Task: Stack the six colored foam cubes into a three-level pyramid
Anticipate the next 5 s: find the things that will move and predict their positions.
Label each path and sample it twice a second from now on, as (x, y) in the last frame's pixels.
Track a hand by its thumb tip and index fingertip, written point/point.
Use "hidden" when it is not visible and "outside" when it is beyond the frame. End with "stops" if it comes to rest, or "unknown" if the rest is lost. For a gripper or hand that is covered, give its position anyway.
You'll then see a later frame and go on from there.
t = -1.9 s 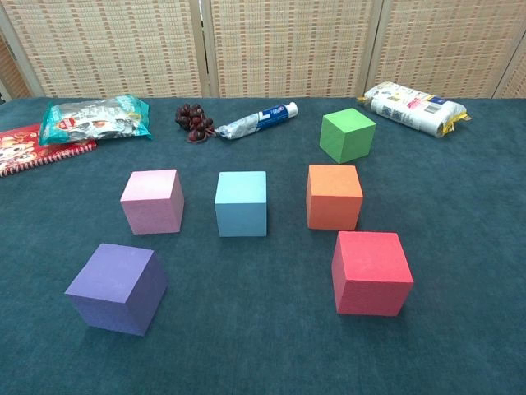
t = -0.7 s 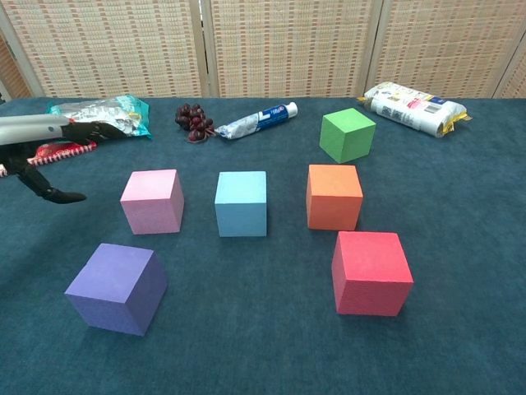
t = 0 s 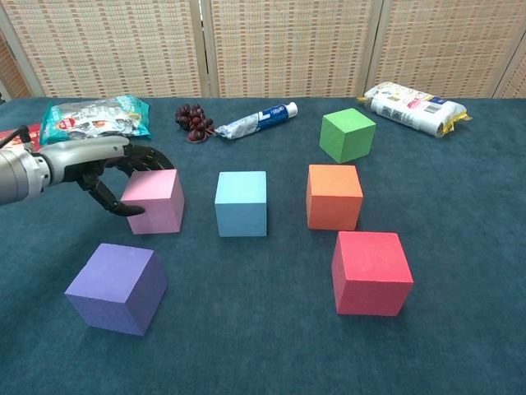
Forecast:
pink foam cube: (153, 201) (175, 200) (192, 201) (200, 199) (200, 201) (204, 201) stops
light blue foam cube: (242, 203) (242, 203) (242, 203) (247, 202) (249, 203) (253, 203) stops
left robot hand: (144, 210)/(173, 170) (168, 209)/(195, 170) (187, 209)/(213, 170) (195, 208)/(221, 170) (195, 210)/(222, 171) (200, 209)/(227, 171) (199, 210)/(229, 168) (195, 215)/(229, 170) (197, 214)/(231, 170) (198, 215)/(232, 169) (182, 203)/(216, 153)

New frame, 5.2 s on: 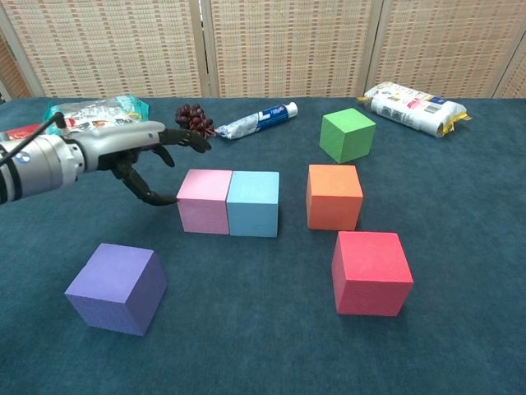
orange foam cube: (333, 197) (333, 197) (333, 197) (333, 197) (330, 194) (314, 200) (306, 203) (302, 203) (296, 203) stops
left robot hand: (177, 199)/(210, 148) (78, 182)/(110, 121) (46, 186)/(79, 120) (41, 191)/(74, 123) (39, 188)/(72, 121) (35, 188)/(67, 119) (32, 189)/(64, 119) stops
right robot hand: outside (436, 191)/(394, 113) (357, 206)/(332, 146) (344, 211)/(331, 165) (340, 208)/(335, 162) (323, 214)/(318, 168) (314, 217)/(310, 171) (310, 217)/(306, 171) (304, 217)/(300, 171) stops

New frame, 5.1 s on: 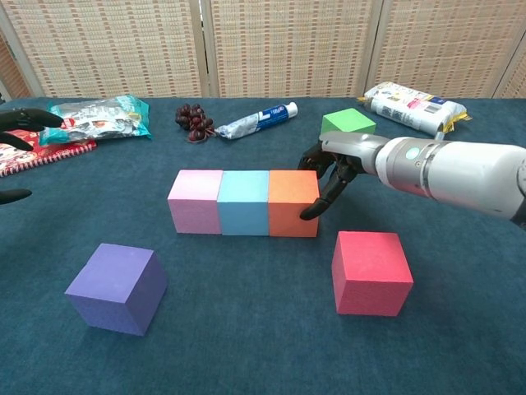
purple foam cube: (118, 289) (118, 289) (118, 289) (118, 289) (118, 289) (118, 289) (118, 289) (118, 289) (118, 289) (118, 289) (126, 240)
left robot hand: (31, 193)/(63, 122) (32, 193)/(64, 122) (32, 194)/(64, 122) (29, 191)/(62, 118) (22, 197)/(62, 121) (20, 218)/(69, 139) (31, 236)/(85, 155) (53, 252)/(111, 171) (64, 297)/(131, 217) (94, 307)/(147, 245) (108, 256)/(150, 198)
right robot hand: (300, 217)/(298, 171) (300, 217)/(297, 172) (299, 221)/(291, 170) (307, 216)/(292, 153) (339, 193)/(320, 123) (336, 190)/(316, 121) (321, 193)/(301, 123) (368, 162)/(349, 84) (462, 131)/(445, 41) (485, 144)/(468, 53) (499, 141)/(483, 49)

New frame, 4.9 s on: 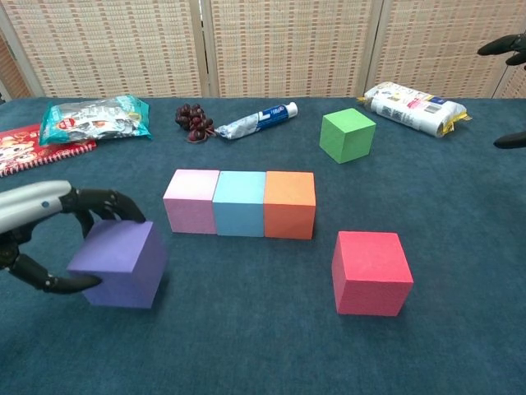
purple foam cube: (119, 263) (153, 149) (195, 147) (208, 155) (213, 160) (214, 164) stops
left robot hand: (101, 281)/(145, 221) (137, 157)/(173, 107) (183, 152)/(216, 110) (199, 160)/(230, 119) (204, 166)/(234, 125) (205, 169)/(235, 130) (205, 171)/(235, 131) (205, 172)/(235, 132) (205, 173)/(236, 132) (201, 179)/(238, 126) (183, 173)/(221, 107)
right robot hand: (494, 144)/(478, 53) (521, 128)/(507, 33) (524, 125)/(523, 30) (524, 130)/(523, 36) outside outside outside outside outside outside (521, 127)/(517, 41)

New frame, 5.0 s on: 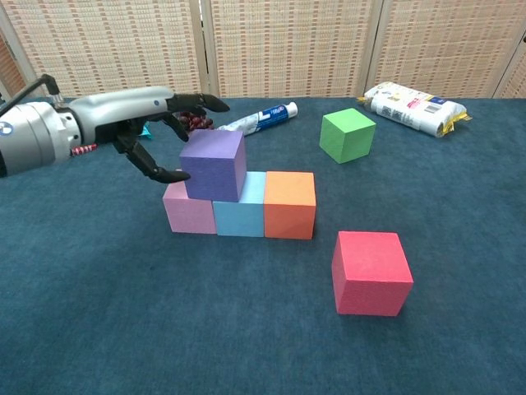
green foam cube: (347, 135) (347, 135) (347, 135) (349, 135) (355, 133) (375, 139) (408, 172) (401, 198) (399, 201) (399, 199) (399, 196)
left robot hand: (190, 175)/(229, 109) (80, 146)/(111, 77) (22, 145)/(46, 78) (0, 149)/(16, 80) (0, 150)/(9, 80) outside outside outside outside outside outside
right robot hand: (524, 128)/(524, 39) (450, 126)/(422, 59) (391, 131)/(364, 78) (364, 143)/(345, 101) (357, 142)/(347, 108) (381, 147)/(365, 108) (415, 182)/(391, 138) (409, 212)/(381, 161) (416, 213)/(367, 155) (421, 208)/(371, 156) (425, 207)/(384, 161)

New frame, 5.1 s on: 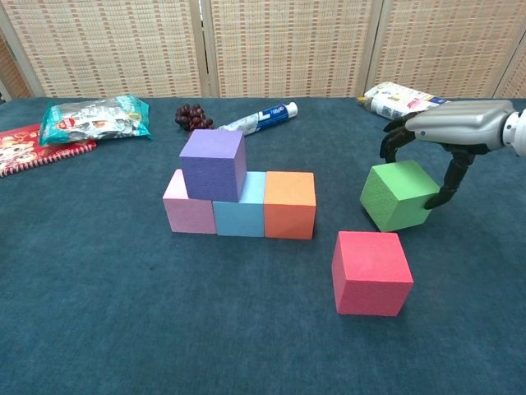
green foam cube: (399, 195) (379, 152) (323, 142) (279, 157) (272, 157) (268, 162) (268, 164) stops
right robot hand: (426, 207)/(388, 162) (406, 165)/(376, 114) (345, 154)/(323, 105) (295, 167)/(279, 121) (287, 168)/(274, 121) (284, 173)/(272, 126) (284, 176)/(272, 128) (284, 179)/(273, 130) (284, 180)/(274, 131) (287, 183)/(268, 125) (288, 186)/(263, 121)

